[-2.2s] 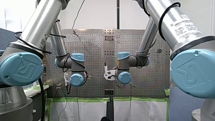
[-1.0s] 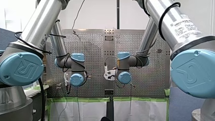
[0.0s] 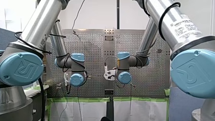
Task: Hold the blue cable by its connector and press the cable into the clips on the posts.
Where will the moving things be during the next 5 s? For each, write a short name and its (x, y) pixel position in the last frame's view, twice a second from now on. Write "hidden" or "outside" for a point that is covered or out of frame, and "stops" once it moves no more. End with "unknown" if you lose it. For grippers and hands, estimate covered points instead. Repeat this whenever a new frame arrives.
blue cable: (82, 82) (82, 82) (82, 82) (82, 82) (82, 82) (82, 82) (82, 82) (81, 84) (81, 87) (81, 87) (79, 86)
robot's left gripper: (85, 74) (85, 74) (85, 74) (85, 74) (85, 74) (85, 74) (85, 74) (84, 79) stops
robot's right gripper: (115, 72) (115, 72) (115, 72) (115, 72) (115, 72) (115, 72) (115, 72) (113, 76) (113, 85) stops

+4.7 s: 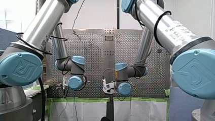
blue cable: (81, 87) (78, 85) (77, 80) (77, 74) (77, 69) (74, 63) (73, 62) (72, 60) (71, 59) (70, 59) (68, 58)
robot's left gripper: (84, 79) (83, 79) (81, 73) (81, 63) (79, 54) (77, 43) (76, 41) (75, 37) (72, 35) (69, 31) (69, 33)
robot's right gripper: (113, 85) (109, 80) (101, 67) (102, 56) (104, 46) (103, 45) (99, 41) (98, 34) (97, 32) stops

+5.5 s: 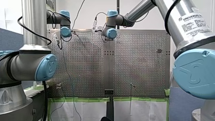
blue cable: (67, 58) (67, 58) (68, 58) (67, 58) (68, 59) (69, 59) (71, 59) (72, 59) (74, 59) stops
robot's left gripper: (68, 34) (68, 34) (67, 35) (67, 33) (66, 33) (67, 35) (68, 35) (69, 37) (70, 39) (70, 37) (69, 28)
robot's right gripper: (98, 30) (100, 31) (101, 33) (104, 33) (106, 34) (107, 35) stops

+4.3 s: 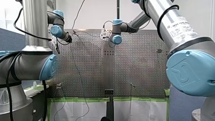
robot's left gripper: (70, 40) (69, 30) (70, 28) (72, 31) (72, 31) (72, 31) (72, 31) (73, 31) (78, 31) (84, 32) (82, 35)

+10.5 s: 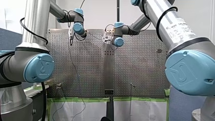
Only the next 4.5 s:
blue cable: (72, 59) (70, 59) (69, 59) (70, 55) (72, 52) (73, 50) (74, 49) (77, 49) (79, 50) (81, 50)
robot's left gripper: (84, 35) (87, 38) (89, 46) (90, 57) (91, 62) (95, 66) (104, 66) (114, 71) (118, 77) (121, 82)
robot's right gripper: (109, 40) (109, 45) (110, 52) (111, 57) (114, 63) (116, 76) (124, 84) (132, 87) (135, 87) (135, 85)

